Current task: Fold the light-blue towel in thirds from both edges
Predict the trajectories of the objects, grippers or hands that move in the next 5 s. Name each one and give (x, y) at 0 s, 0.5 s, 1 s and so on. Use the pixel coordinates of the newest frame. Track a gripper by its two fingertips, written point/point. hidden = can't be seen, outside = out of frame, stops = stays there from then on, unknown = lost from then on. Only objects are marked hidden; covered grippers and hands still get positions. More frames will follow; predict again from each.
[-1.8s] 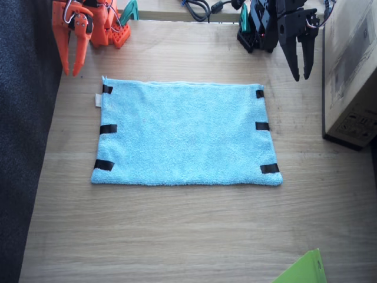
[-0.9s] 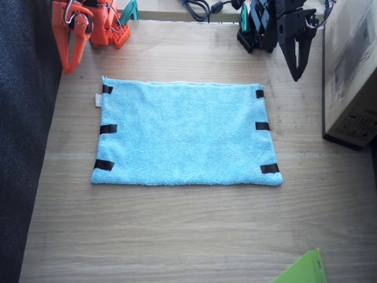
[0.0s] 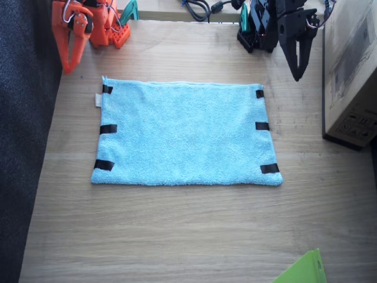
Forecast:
left gripper: (65, 73)/(68, 73) (66, 84)/(69, 83) (73, 94)/(75, 93) (87, 103)/(90, 102) (96, 110)/(100, 108) (98, 109)/(106, 106) (99, 109)/(110, 104) stops
right gripper: (297, 81)/(299, 80) (296, 87)/(298, 85) (292, 93)/(295, 92) (284, 99)/(286, 98) (277, 103)/(281, 102) (268, 102)/(278, 103) (263, 102)/(276, 104) (262, 101)/(276, 104) (260, 102)/(274, 105) (259, 102)/(272, 105) (258, 103)/(270, 106)

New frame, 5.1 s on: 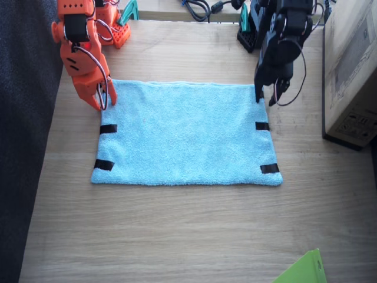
light-blue towel: (186, 133) (186, 133) (186, 133) (184, 134) (184, 133) (184, 133) (185, 132) (180, 132) (172, 133) (163, 133) (162, 132)
left gripper: (99, 110)/(113, 105) (99, 110)/(113, 105) (99, 110)/(113, 105) (101, 110)/(111, 106) (104, 108)/(110, 105) stops
right gripper: (257, 103)/(270, 106) (257, 103)/(267, 106) (257, 104)/(263, 104) (256, 103)/(260, 102) (257, 101)/(261, 100) (255, 95)/(259, 95) (252, 91)/(256, 91) (238, 90)/(242, 91) (216, 89)/(220, 90) (199, 86)/(201, 88) (196, 90)/(203, 103)

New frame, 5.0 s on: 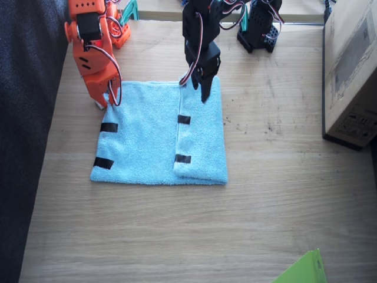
light-blue towel: (162, 132) (162, 132) (165, 133) (173, 133) (181, 132) (188, 131) stops
left gripper: (107, 108)/(112, 105) (106, 109)/(112, 106) (115, 101)/(121, 97) (138, 99)/(143, 95) (161, 97)/(165, 93) (180, 93)/(184, 88) (186, 83)/(192, 71) (176, 80)/(182, 64) (98, 101)/(101, 98) (79, 92)/(82, 91) (78, 80)/(81, 78)
right gripper: (196, 90)/(203, 103) (236, 95)/(239, 96) (265, 110)/(268, 110) (263, 109)/(266, 108) (260, 108)/(263, 107) (258, 107)/(261, 106) (258, 106)/(261, 105) (260, 104)/(263, 103) (272, 96)/(275, 94) (282, 89)/(285, 87) (289, 85)/(291, 83)

